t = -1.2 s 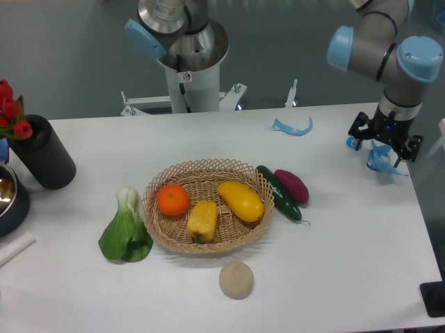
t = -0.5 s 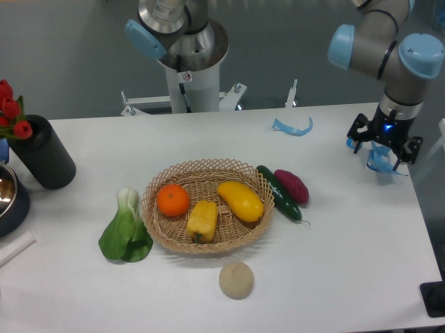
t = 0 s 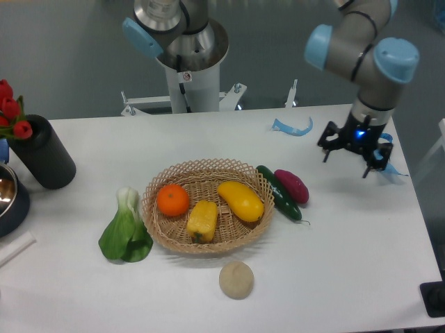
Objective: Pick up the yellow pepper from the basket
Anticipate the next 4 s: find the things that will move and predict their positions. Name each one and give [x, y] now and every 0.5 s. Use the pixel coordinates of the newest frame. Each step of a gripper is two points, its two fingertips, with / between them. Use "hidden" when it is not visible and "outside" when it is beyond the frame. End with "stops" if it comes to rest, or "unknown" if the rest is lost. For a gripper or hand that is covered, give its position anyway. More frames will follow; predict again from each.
yellow bell pepper: [202, 221] [202, 221] [202, 221] [202, 221] [202, 221] [202, 221] [201, 221] [204, 223] [222, 222]
gripper: [364, 175]/[328, 160] [311, 190]/[273, 178] [258, 193]/[222, 179] [239, 204]/[204, 190] [229, 215]/[195, 202] [223, 216]/[189, 203] [216, 216]/[191, 206] [210, 216]/[200, 212] [225, 217]/[215, 213]

